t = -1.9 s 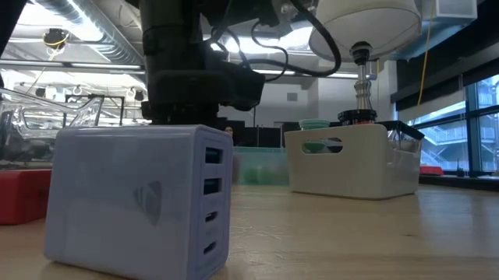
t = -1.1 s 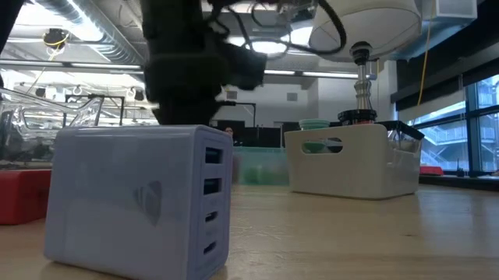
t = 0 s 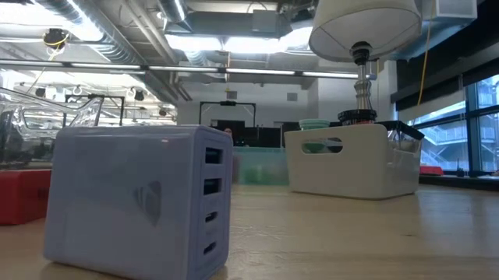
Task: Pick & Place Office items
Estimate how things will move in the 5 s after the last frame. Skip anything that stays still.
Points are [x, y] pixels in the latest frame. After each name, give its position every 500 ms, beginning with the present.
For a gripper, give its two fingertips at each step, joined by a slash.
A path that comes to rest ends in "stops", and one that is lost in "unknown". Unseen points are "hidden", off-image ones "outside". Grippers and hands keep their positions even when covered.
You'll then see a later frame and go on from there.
lavender USB charger: [139, 202] [139, 202] [139, 202] [139, 202] [139, 202] [139, 202] [139, 202] [139, 202] [139, 202] [139, 202] [179, 148]
robot's left gripper: outside outside outside outside outside outside outside [213, 69]/outside [206, 102]/[145, 35] [179, 137]/[63, 96] [191, 192]/[130, 186]

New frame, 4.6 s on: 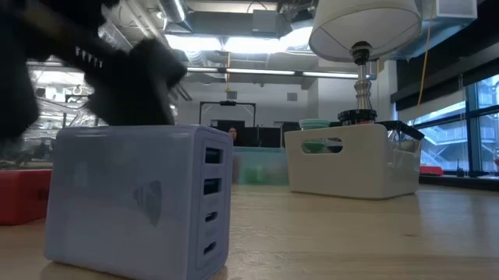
lavender USB charger: [139, 202] [189, 135] [240, 68] [261, 62] [244, 137] [241, 159] [241, 162] stops
robot's left gripper: [180, 157]/[56, 129] [189, 189]/[148, 185] [277, 25]/[282, 9] [260, 69]/[268, 68] [241, 138]/[249, 139] [237, 156]/[245, 157] [237, 158]/[246, 159] [247, 118]/[258, 116] [273, 37]/[277, 20] [220, 28]/outside [179, 57]/outside

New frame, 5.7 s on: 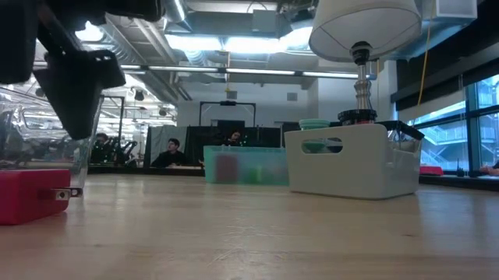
red wall charger: [28, 196] [16, 196] [16, 196] [18, 196] [37, 171] [130, 102] [226, 82] [228, 130] [231, 147] [229, 156] [227, 160]
robot's left gripper: [84, 137]/[25, 87] [60, 193]/outside [68, 190]/outside [53, 207]/outside [47, 204]/outside [200, 76]/[178, 67] [226, 83]/[228, 94] [237, 125]/[247, 131] [226, 138]/[239, 143] [224, 149]/[237, 155] [224, 151]/[239, 158]

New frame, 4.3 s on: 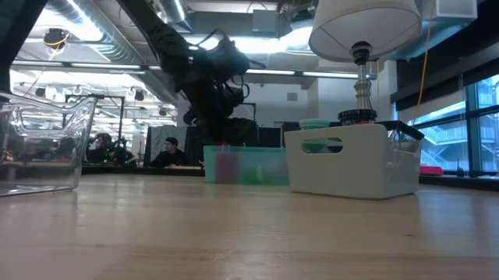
red wall charger: [229, 154] [227, 159] [226, 163] stops
robot's left gripper: [225, 143]/[238, 148] [224, 151]/[237, 157] [232, 140]/[248, 145] [226, 53]/[239, 46] outside outside [165, 18]/outside [154, 37]/[147, 10] [152, 54]/[147, 29] [152, 59]/[147, 35] [152, 62]/[148, 38]
robot's right gripper: outside outside outside outside outside outside outside/[327, 14] [361, 19]/[344, 52] [402, 20]/[376, 56] [420, 14]/[389, 50] outside/[404, 33]

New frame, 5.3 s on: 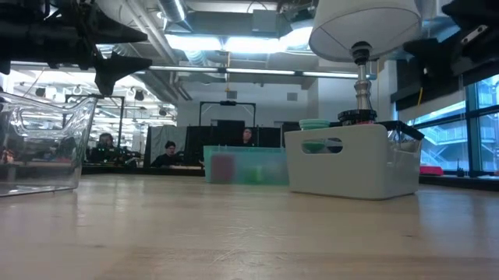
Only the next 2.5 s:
robot's left gripper: [152, 62]/[148, 39] [152, 64]/[149, 42] [139, 78]/[148, 66] stops
robot's right gripper: [443, 4]/[405, 42] [428, 23]/[396, 56] [388, 62]/[386, 78] [385, 73]/[392, 86] stops

